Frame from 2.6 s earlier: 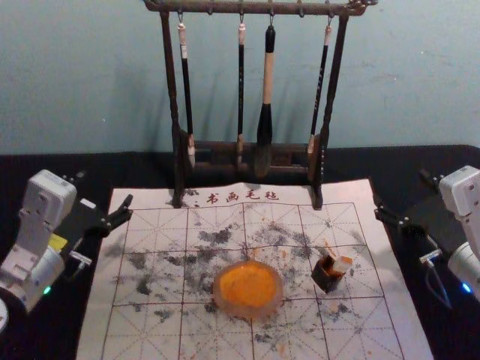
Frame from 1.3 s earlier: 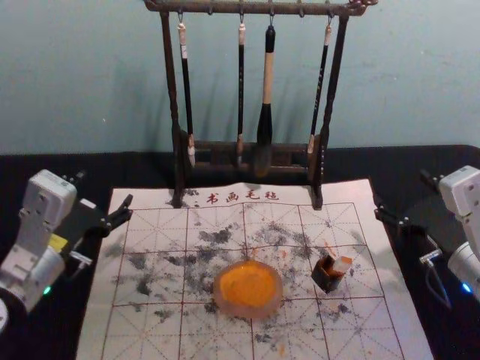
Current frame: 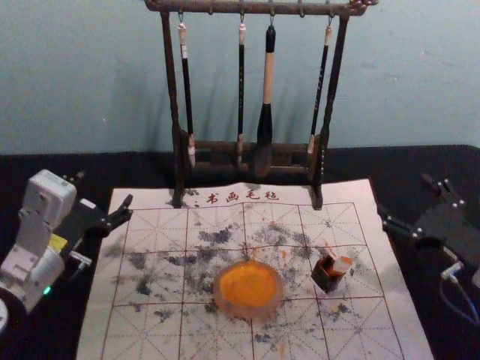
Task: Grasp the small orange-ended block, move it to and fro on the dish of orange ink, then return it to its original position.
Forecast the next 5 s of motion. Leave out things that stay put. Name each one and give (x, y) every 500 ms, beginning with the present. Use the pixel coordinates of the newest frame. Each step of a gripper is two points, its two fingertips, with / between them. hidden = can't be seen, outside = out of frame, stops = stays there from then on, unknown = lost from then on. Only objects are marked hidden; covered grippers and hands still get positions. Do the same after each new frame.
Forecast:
robot's right gripper: (381, 207)/(422, 178) (383, 256)/(413, 215) (362, 278)/(385, 235) (345, 283)/(366, 240) (340, 283)/(359, 241) (338, 278)/(356, 237) (335, 275)/(352, 234) (335, 273)/(352, 233) (336, 269)/(350, 236) (340, 260)/(347, 246) (344, 256)/(346, 250)

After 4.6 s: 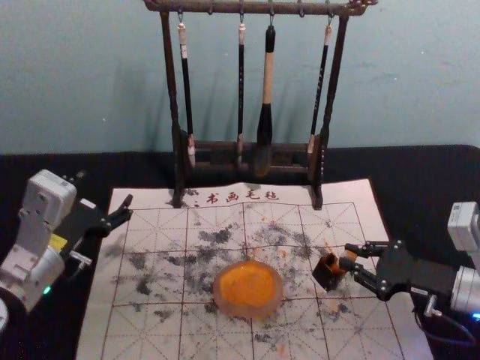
small orange-ended block: (342, 263) (343, 263) (343, 262) (343, 261) (340, 253) (335, 240) (314, 238) (284, 243) (267, 268) (257, 277) (250, 280)
robot's right gripper: (342, 258)/(346, 248) (344, 256)/(346, 250) (343, 255)/(346, 250) (344, 253)/(347, 247) (352, 246)/(354, 240) (349, 228)/(352, 222) (309, 220)/(311, 214) (280, 237)/(282, 230) (263, 261)/(265, 254) (251, 273)/(252, 266) (244, 273)/(245, 266)

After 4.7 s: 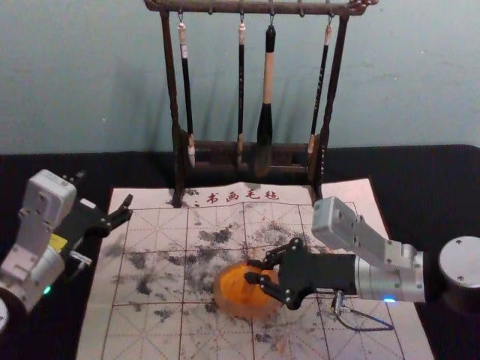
small orange-ended block: (253, 281) (248, 280) (250, 276) (257, 271) (262, 282) (254, 288) (250, 281) (260, 268) (257, 274) (253, 279) (251, 281)
robot's right gripper: (247, 273)/(248, 266) (242, 274)/(243, 267) (242, 268)/(243, 261) (253, 262)/(255, 255) (259, 274)/(261, 267) (249, 283)/(250, 276) (245, 273)/(246, 266) (257, 260)/(259, 253) (264, 274)/(266, 267) (251, 285)/(253, 278) (247, 276)/(248, 269)

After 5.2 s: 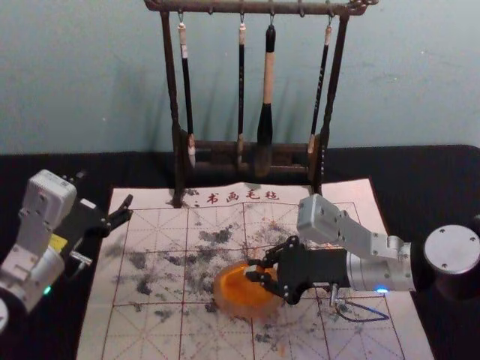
small orange-ended block: (251, 277) (260, 268) (271, 277) (267, 288) (262, 283) (269, 275) (286, 264) (316, 249) (340, 238) (344, 249) (348, 258)
robot's right gripper: (249, 271)/(250, 264) (262, 267)/(263, 260) (271, 278)/(272, 270) (263, 288)/(264, 281) (263, 280)/(264, 272) (272, 273)/(273, 266) (284, 262)/(286, 255) (316, 242)/(319, 236) (349, 235)/(352, 228) (355, 245)/(358, 239) (352, 254)/(355, 248)

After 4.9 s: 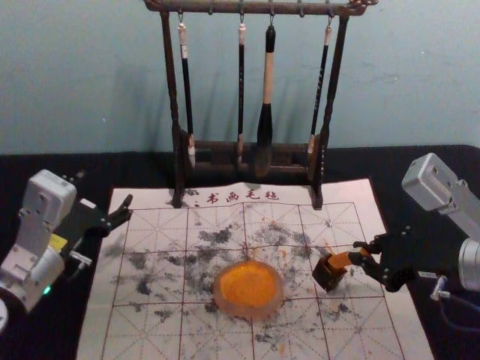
small orange-ended block: (348, 258) (346, 259) (345, 262) (342, 265) (337, 267) (336, 268) (335, 268) (335, 268) (335, 269) (338, 269) (340, 269)
robot's right gripper: (352, 253)/(356, 247) (350, 254)/(353, 248) (349, 257)/(352, 251) (346, 260)/(349, 255) (340, 262)/(343, 257) (338, 266)/(341, 260) (336, 266)/(339, 260) (337, 265)/(340, 260) (337, 265)/(340, 259) (330, 274)/(342, 251) (327, 283)/(347, 243)

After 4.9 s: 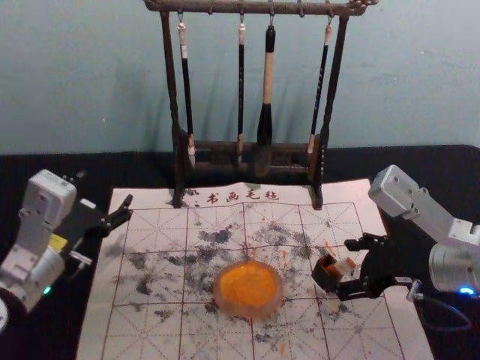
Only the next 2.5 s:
robot's right gripper: (327, 281)/(346, 244) (326, 270)/(348, 231) (350, 210)/(388, 180) (380, 231)/(422, 210) stops

